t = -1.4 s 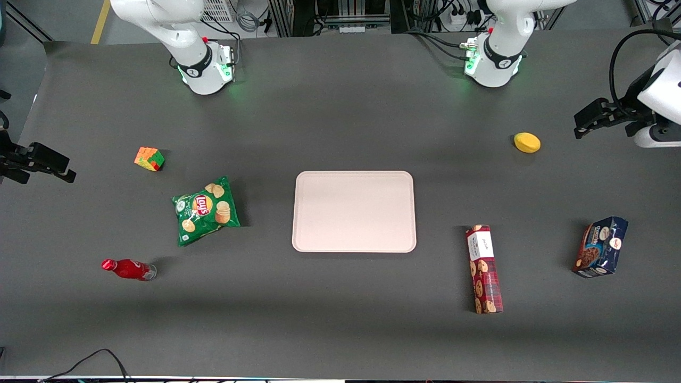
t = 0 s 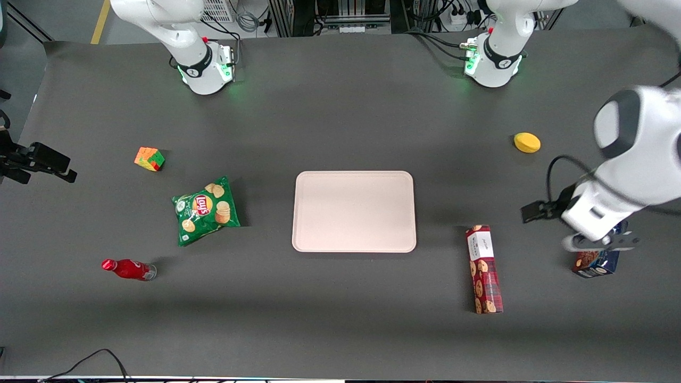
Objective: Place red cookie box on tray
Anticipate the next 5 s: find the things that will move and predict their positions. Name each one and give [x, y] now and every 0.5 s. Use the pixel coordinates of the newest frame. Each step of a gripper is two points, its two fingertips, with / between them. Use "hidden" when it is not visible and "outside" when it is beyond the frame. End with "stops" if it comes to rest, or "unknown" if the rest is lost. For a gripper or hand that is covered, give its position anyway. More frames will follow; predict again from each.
red cookie box: [484, 269] [484, 269] [484, 270] [484, 271] [485, 271] [495, 260] [484, 233] [442, 205] [413, 200] [408, 199] [406, 201]
gripper: [525, 219]/[562, 218] [490, 251]/[521, 248] [473, 262]/[502, 259] [469, 265]/[492, 264] [479, 272]/[487, 271] [495, 268]/[503, 268] [486, 236]/[496, 236] [429, 199]/[439, 198] [405, 194]/[413, 194] [401, 191]/[408, 192] [400, 200]/[407, 199]

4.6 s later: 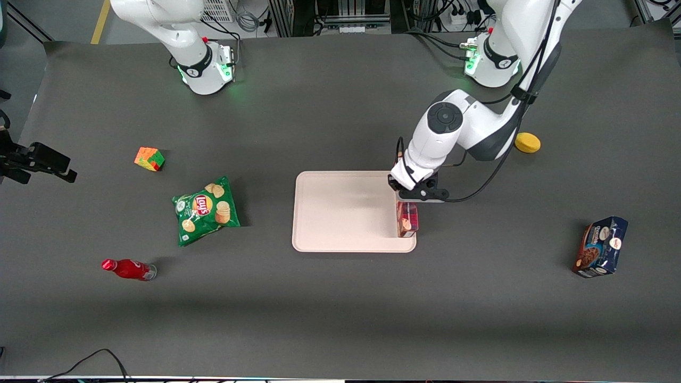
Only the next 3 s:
gripper: [401, 194]/[408, 194] [400, 201]/[407, 200] [403, 207]/[410, 206] [396, 209]/[416, 207] [399, 214]/[429, 211] [445, 215]/[483, 214] [550, 186]/[594, 185]

